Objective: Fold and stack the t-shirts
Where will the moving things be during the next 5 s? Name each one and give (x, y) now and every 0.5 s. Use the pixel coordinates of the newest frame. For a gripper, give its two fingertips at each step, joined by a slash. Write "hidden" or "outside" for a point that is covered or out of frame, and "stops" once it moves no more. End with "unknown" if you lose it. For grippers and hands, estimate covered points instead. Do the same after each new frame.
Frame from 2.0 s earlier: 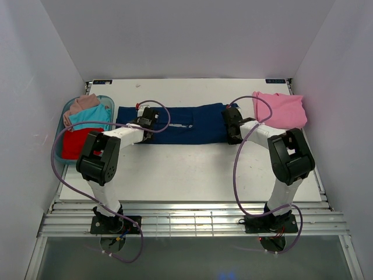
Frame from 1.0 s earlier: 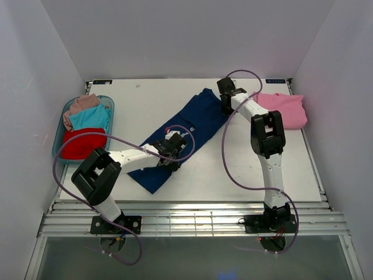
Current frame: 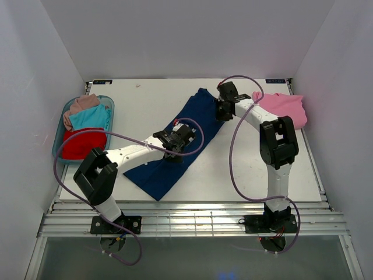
navy blue t-shirt: (178, 144) (178, 144) (184, 145) (191, 146) (191, 146) (191, 146) (191, 146) (191, 146) (191, 146) (191, 146) (191, 138)
robot's left gripper: (174, 160)/(174, 160) (166, 175)/(166, 175) (170, 181)/(170, 181) (205, 183)/(205, 183) (209, 165)/(210, 166) (172, 151)/(181, 153) (167, 183)/(176, 184) (164, 195)/(173, 195) (166, 197)/(173, 198) (168, 198)/(168, 198) (178, 168)/(178, 168)
robot's right gripper: (217, 121)/(217, 121) (216, 123)/(216, 123) (215, 119)/(215, 119) (209, 113)/(209, 113) (207, 109)/(208, 109) (208, 127)/(218, 124) (212, 184)/(222, 182) (210, 197)/(220, 195) (209, 197)/(214, 197) (211, 197)/(211, 197) (203, 176)/(203, 176)

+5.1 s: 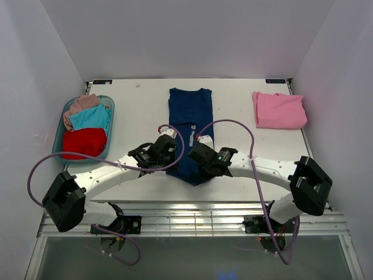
navy blue t-shirt: (191, 136) (191, 130) (191, 125) (191, 123) (191, 123) (191, 123) (191, 124) (191, 127) (191, 130) stops
robot's left gripper: (177, 165)/(177, 165) (175, 147)/(175, 147) (172, 124)/(172, 124) (169, 126)/(175, 126) (166, 104)/(169, 104) (186, 147)/(186, 147) (191, 152)/(191, 152) (191, 159)/(191, 159) (194, 172)/(194, 172) (183, 167)/(188, 168) (160, 166)/(172, 165)
robot's right gripper: (205, 173)/(205, 173) (207, 148)/(207, 148) (204, 124)/(204, 124) (209, 124)/(213, 123) (212, 110)/(214, 110) (195, 134)/(195, 134) (193, 136)/(193, 136) (191, 131)/(191, 131) (199, 110)/(199, 110) (207, 118)/(216, 116) (211, 158)/(224, 155)

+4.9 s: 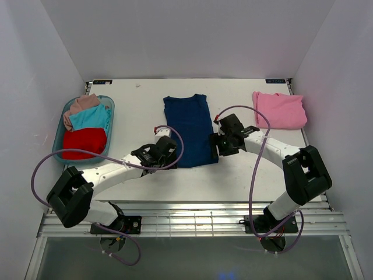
navy blue t-shirt: (191, 131) (191, 131) (191, 131) (191, 131) (191, 131) (190, 132) (191, 143) (194, 147) (196, 141) (197, 136) (197, 133)
robot's left gripper: (164, 163)/(175, 163) (163, 164)/(174, 163) (166, 163)/(176, 161) (165, 164)/(172, 163) (169, 164)/(173, 163) (173, 164)/(173, 164) (170, 173)/(170, 173) (169, 170)/(169, 170) (173, 147)/(173, 147) (175, 129)/(175, 129) (175, 120)/(175, 120)
robot's right gripper: (211, 157)/(224, 154) (209, 155)/(221, 152) (211, 159)/(222, 157) (209, 158)/(219, 156) (210, 159)/(214, 159) (210, 160)/(212, 159) (211, 170)/(211, 170) (216, 175)/(216, 175) (215, 155)/(215, 155) (217, 134)/(217, 134) (216, 123)/(216, 123)

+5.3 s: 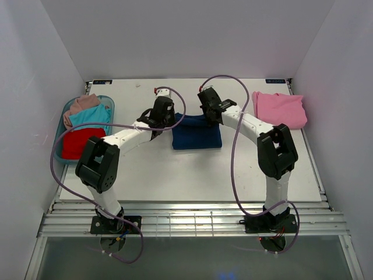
navy blue t-shirt: (196, 132) (196, 130) (196, 129) (196, 128) (196, 128) (196, 128) (196, 128) (198, 128) (213, 121) (242, 111) (265, 105)
robot's left gripper: (174, 118)/(174, 118) (171, 112)/(177, 111) (176, 95)/(181, 94) (197, 128)/(199, 128) (197, 131)/(198, 131) (197, 131)/(197, 131) (197, 132)/(197, 132) (197, 131)/(197, 131) (186, 107)/(186, 107) (173, 125)/(173, 125) (171, 128)/(171, 128)
robot's right gripper: (214, 121)/(214, 121) (212, 114)/(221, 111) (218, 99)/(221, 98) (204, 127)/(219, 124) (213, 131)/(227, 131) (208, 129)/(219, 130) (199, 127)/(210, 128) (207, 130)/(207, 130) (223, 114)/(224, 114) (254, 111)/(255, 111) (282, 101)/(284, 101)

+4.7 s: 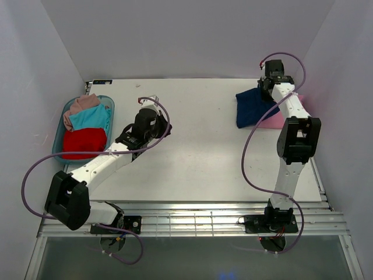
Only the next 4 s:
navy blue t-shirt: (257, 107) (269, 103) (276, 99) (284, 93) (286, 91) (282, 83) (276, 90) (279, 102) (284, 106)
robot's left gripper: (171, 126)/(171, 126) (170, 130)/(170, 130) (169, 133)/(169, 133) (168, 137)/(168, 137) stops
robot's right gripper: (268, 101)/(269, 100) (293, 103)/(294, 103) (289, 100)/(291, 100) (294, 79)/(296, 79) (292, 86)/(294, 87) (285, 77)/(287, 77) (283, 81)/(284, 81) (287, 99)/(288, 99) (301, 102)/(302, 103)

